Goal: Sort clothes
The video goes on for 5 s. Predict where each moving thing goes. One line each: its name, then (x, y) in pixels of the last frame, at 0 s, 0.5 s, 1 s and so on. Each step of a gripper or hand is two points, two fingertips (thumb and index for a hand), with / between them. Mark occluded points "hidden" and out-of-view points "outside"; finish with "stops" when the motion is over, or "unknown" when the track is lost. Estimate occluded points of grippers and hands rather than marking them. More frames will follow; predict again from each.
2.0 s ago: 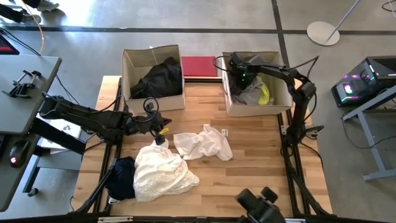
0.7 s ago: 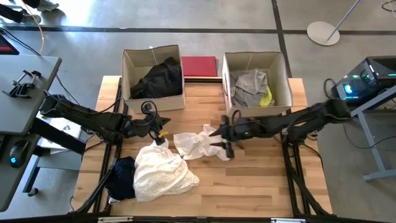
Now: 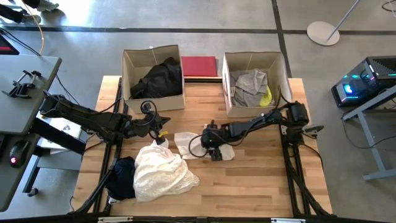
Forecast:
small white garment: (204, 144) (217, 120) (244, 81) (250, 85) (249, 88) (249, 83) stops
large white lace garment: (162, 172) (162, 172) (162, 172) (162, 172) (162, 172) (162, 172) (162, 172) (166, 170) (171, 168) (176, 165) (180, 161)
robot's left gripper: (170, 118)/(170, 118) (169, 118)/(169, 118) (168, 116)/(168, 116) (168, 115)/(168, 115) (168, 115)/(168, 115) (168, 115)/(168, 115) (169, 135)/(169, 135) (152, 179)/(152, 179) (171, 173)/(171, 173) (175, 177)/(175, 177) (160, 177)/(160, 177)
robot's right gripper: (207, 152)/(206, 142) (208, 136)/(208, 135) (257, 78)/(257, 78) (254, 77)/(254, 77) (248, 87)/(249, 86) (257, 71)/(263, 67) (227, 102)/(230, 94) (194, 164)/(191, 155) (182, 179)/(178, 166) (176, 178)/(174, 166) (185, 166)/(185, 165)

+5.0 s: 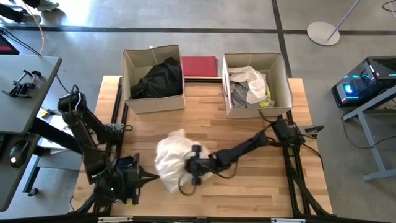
large white lace garment: (180, 161) (227, 108) (251, 84) (252, 88) (252, 87) (253, 86) (253, 86) (253, 98) (254, 109) (256, 95) (256, 95)
beige fabric bin: (257, 85) (257, 85) (257, 85) (256, 85) (256, 85) (256, 85) (256, 85) (256, 98) (257, 110) (259, 96) (259, 96)
robot's left gripper: (160, 177)/(160, 177) (157, 176)/(157, 176) (157, 176)/(157, 176) (158, 175)/(158, 175) (158, 174)/(158, 174) (158, 176)/(158, 176) (159, 172)/(159, 172) (161, 170)/(161, 170) (161, 170)/(161, 170) (161, 171)/(161, 171) (163, 153)/(163, 153)
robot's right gripper: (185, 166)/(185, 165) (233, 101)/(233, 101) (261, 68)/(262, 67) (250, 89)/(251, 88) (250, 93)/(255, 90) (259, 85)/(268, 79) (261, 114)/(265, 103) (259, 123)/(260, 121) (260, 131)/(260, 131) (263, 121)/(263, 119) (250, 124)/(253, 117)

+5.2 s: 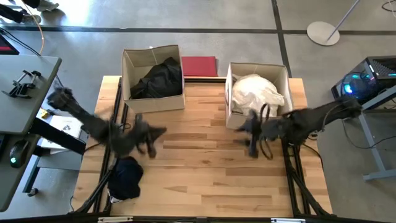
navy garment: (124, 178) (124, 178) (124, 178) (124, 178) (124, 178) (124, 178) (124, 178) (124, 178) (128, 176) (146, 146) (153, 77)
beige fabric bin: (153, 79) (153, 79) (153, 79) (151, 97) (149, 98) (149, 95) stops
black garment: (158, 81) (158, 81) (158, 81) (158, 98) (156, 100) (155, 96) stops
robot's left gripper: (166, 130)/(167, 131) (157, 96)/(161, 103) (156, 101)/(157, 105) (153, 122)/(153, 122) (149, 116)/(149, 116) (149, 108)/(150, 113) (153, 140)/(152, 143) (128, 173)/(129, 177) (129, 172)/(133, 177) (157, 142)/(157, 143) (139, 70)/(139, 70)
robot's right gripper: (234, 139)/(235, 131) (209, 183)/(207, 174) (199, 190)/(198, 182) (199, 190)/(198, 181) (198, 188)/(197, 179) (198, 188)/(198, 180) (196, 182)/(197, 174) (194, 178)/(194, 170) (195, 183)/(195, 175) stops

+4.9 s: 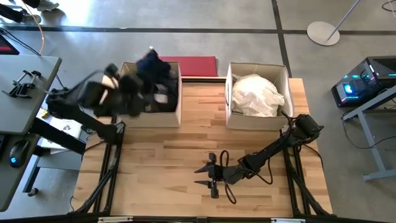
navy garment: (153, 76) (153, 84) (152, 92) stops
robot's left gripper: (142, 73)/(142, 73) (155, 92)/(155, 92) (154, 87)/(158, 92) (159, 108)/(160, 115) (161, 135)/(160, 142) (162, 126)/(162, 130) (155, 136)/(155, 136) (158, 133)/(158, 133) (158, 127)/(158, 127) stops
robot's right gripper: (195, 182)/(194, 173) (195, 183)/(195, 174) (196, 184)/(196, 176) (212, 173)/(213, 164) (239, 154)/(239, 151) (234, 118)/(234, 118) (243, 124)/(243, 124) (246, 135)/(246, 135) (246, 133)/(246, 133) (246, 132)/(246, 132) (250, 130)/(250, 130)

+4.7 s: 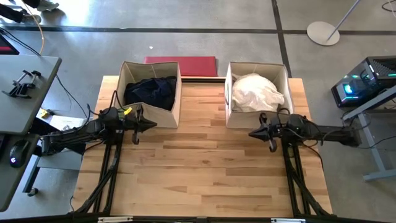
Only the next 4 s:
human hand: outside outside outside outside outside outside (19, 175)/(2, 164) (24, 154)/(13, 145) (24, 154)/(13, 145)

